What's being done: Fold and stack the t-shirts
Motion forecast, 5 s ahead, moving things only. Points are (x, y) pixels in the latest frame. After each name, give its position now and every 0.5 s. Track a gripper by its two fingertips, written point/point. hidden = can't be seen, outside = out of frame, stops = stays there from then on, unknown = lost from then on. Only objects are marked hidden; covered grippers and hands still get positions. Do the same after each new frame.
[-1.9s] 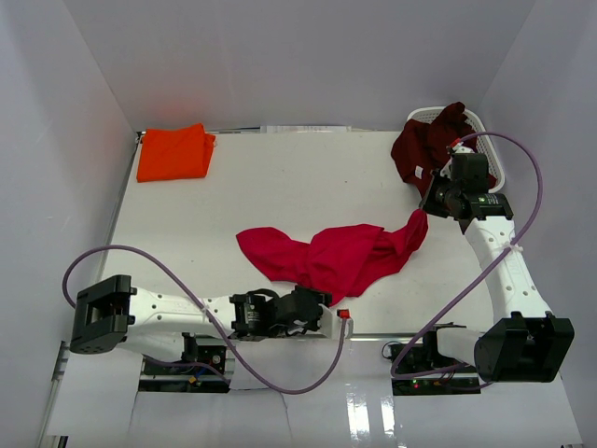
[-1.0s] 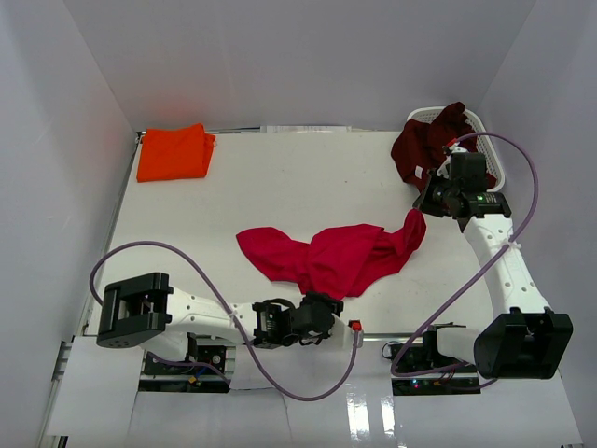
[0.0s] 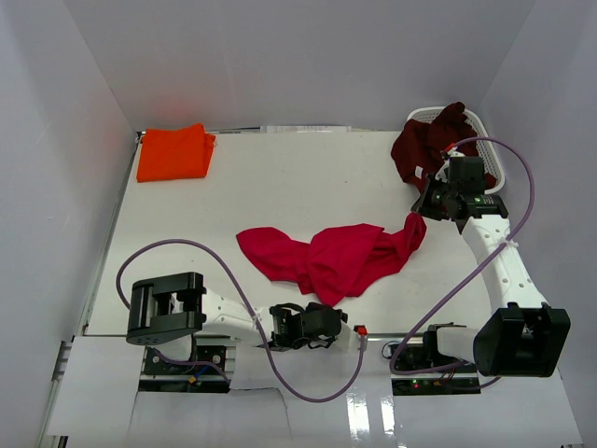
crimson t-shirt: (336, 258) (336, 258) (336, 258) (336, 258) (336, 258) (336, 258) (336, 258) (336, 257) (336, 253) (335, 247) (325, 216)
robot's left gripper: (330, 307)/(330, 310) (333, 300)/(332, 307) (331, 294)/(330, 310) (329, 296)/(328, 312) (326, 299)/(325, 313) (328, 297)/(328, 310) (328, 304)/(328, 305) (328, 303)/(328, 303) (329, 273)/(329, 273) (298, 218)/(298, 218) (254, 173)/(254, 173)
robot's right gripper: (414, 208)/(414, 208) (413, 208)/(413, 208) (413, 208)/(413, 208) (413, 208)/(413, 208) (413, 208)/(413, 208) (413, 208)/(413, 208) (412, 210)/(412, 210) (412, 210)/(412, 210) (412, 208)/(412, 208) (416, 185)/(416, 185) (410, 137)/(410, 137)

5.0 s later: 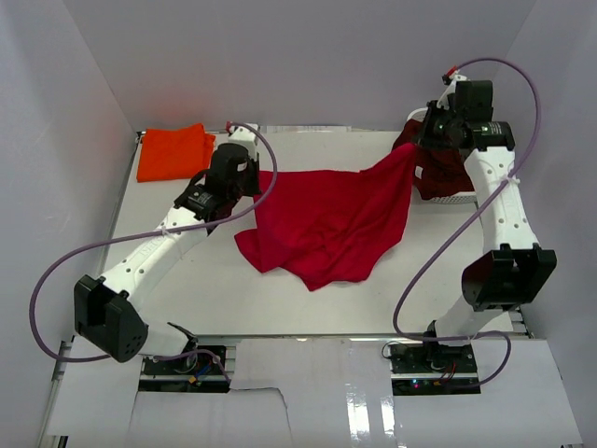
crimson t-shirt: (326, 217) (313, 205) (308, 194) (304, 182) (302, 159) (306, 128) (322, 111) (326, 127) (330, 133) (358, 165) (356, 195)
robot's left gripper: (256, 176)/(256, 176) (239, 167)/(239, 167) (229, 164)/(229, 164) (233, 131)/(233, 131) (235, 125)/(235, 125) (233, 69)/(233, 69) (225, 74)/(225, 74) (214, 53)/(214, 53) (218, 70)/(218, 70) (198, 88)/(198, 88) (213, 84)/(213, 84)
robot's right gripper: (412, 140)/(412, 140) (368, 123)/(368, 123) (369, 107)/(369, 107) (375, 97)/(375, 97) (368, 76)/(368, 76) (385, 29)/(385, 29) outside outside (422, 21)/(422, 21) (508, 40)/(508, 40) (503, 27)/(503, 27)

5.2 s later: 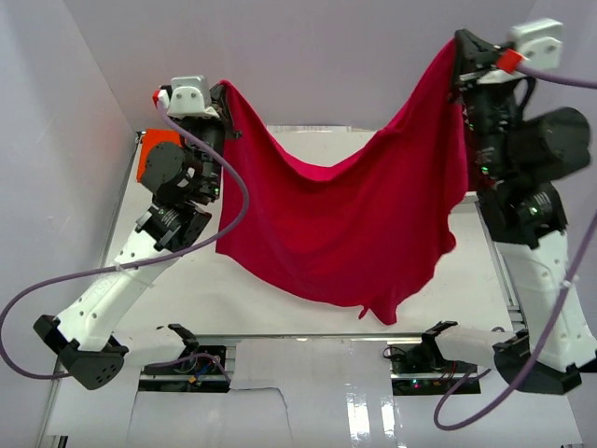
crimson t-shirt: (351, 203) (331, 142) (323, 115) (332, 144) (334, 171) (332, 192) (355, 219) (344, 264) (336, 270) (337, 255) (330, 258)
robot's left gripper: (222, 83)/(222, 83) (199, 56)/(199, 56) (191, 47)/(191, 47) (166, 51)/(166, 51) (109, 73)/(109, 73) (118, 70)/(118, 70) (104, 146)/(104, 146) (112, 182)/(112, 182) (130, 184)/(130, 184) (130, 187)/(130, 187) (117, 191)/(117, 191)
robot's right gripper: (461, 29)/(461, 29) (421, 5)/(421, 5) outside (454, 8)/(454, 8) outside outside outside (577, 191)/(577, 191) (535, 167)/(535, 167) (526, 159)/(526, 159) (519, 156)/(519, 156)

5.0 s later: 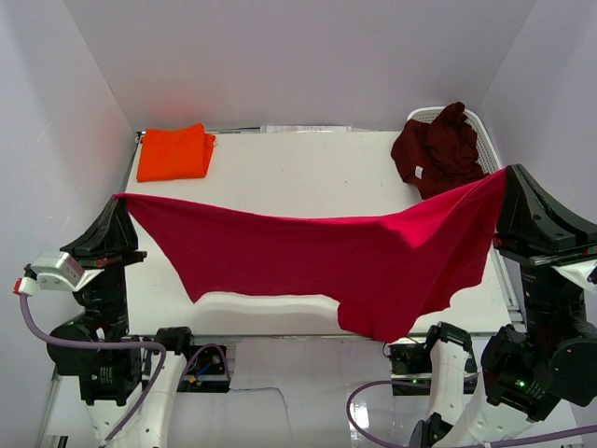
crimson t-shirt: (331, 258) (319, 257) (317, 257) (311, 247) (302, 237) (299, 236) (297, 238) (297, 233) (298, 228) (300, 226) (302, 219)
robot's left gripper: (118, 191)/(118, 191) (113, 193)/(113, 193) (106, 194)/(106, 194) (119, 174)/(119, 174) (148, 179)/(148, 179) (166, 180)/(166, 180) (181, 165)/(181, 165) (209, 152)/(209, 152) (217, 144)/(217, 144) (220, 146)/(220, 146) (220, 148)/(220, 148)
robot's right gripper: (520, 157)/(520, 157) (506, 150)/(506, 150) (497, 153)/(497, 153) (491, 132)/(491, 132) (456, 145)/(456, 145) (429, 151)/(429, 151) (399, 156)/(399, 156) (387, 144)/(387, 144) (384, 136)/(384, 136) (389, 134)/(389, 134) (391, 128)/(391, 128)

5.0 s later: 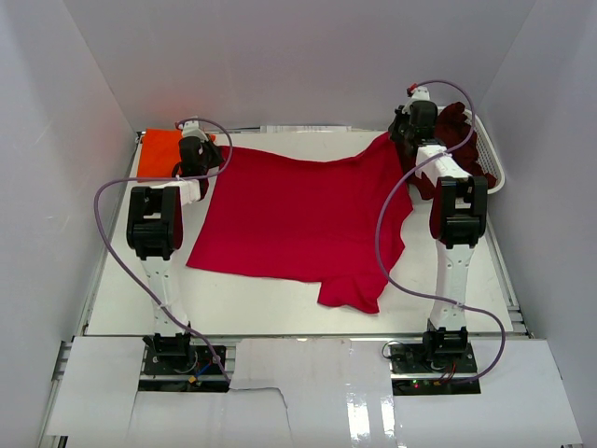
robot's left gripper: (220, 148)/(220, 148) (215, 147)/(215, 147) (207, 150)/(207, 150) (209, 150)/(209, 150) (210, 150)/(210, 150) (211, 159)/(211, 159) (209, 150)/(209, 150) (208, 149)/(208, 149) (208, 157)/(208, 157) (206, 157)/(206, 157) (208, 169)/(208, 169)
robot's right gripper: (392, 128)/(392, 128) (385, 127)/(385, 127) (376, 125)/(376, 125) (370, 129)/(370, 129) (372, 136)/(372, 136) (375, 135)/(375, 135) (378, 139)/(378, 139) (380, 144)/(380, 144) (383, 149)/(383, 149) (384, 153)/(384, 153) (385, 166)/(385, 166)

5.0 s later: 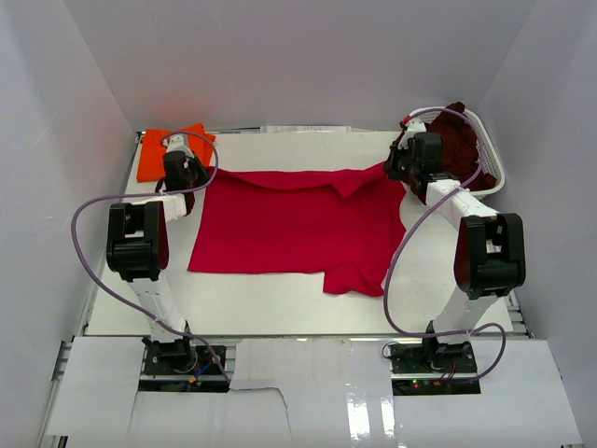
robot's left gripper: (208, 170)/(208, 170) (207, 175)/(207, 175) (206, 179)/(206, 179) (205, 179)/(205, 179) (204, 176)/(204, 176) (206, 181)/(206, 181) (207, 186)/(207, 186) (206, 199)/(211, 196) (188, 201)/(207, 191) (174, 179)/(193, 167) (216, 176)/(216, 176)
robot's right gripper: (385, 166)/(385, 166) (386, 175)/(386, 175) (383, 190)/(383, 190) (381, 199)/(381, 199) (385, 196)/(385, 196) (384, 204)/(384, 204) (384, 211)/(384, 211) (381, 214)/(387, 213) (378, 208)/(402, 209) (381, 202)/(406, 203) (380, 192)/(380, 192)

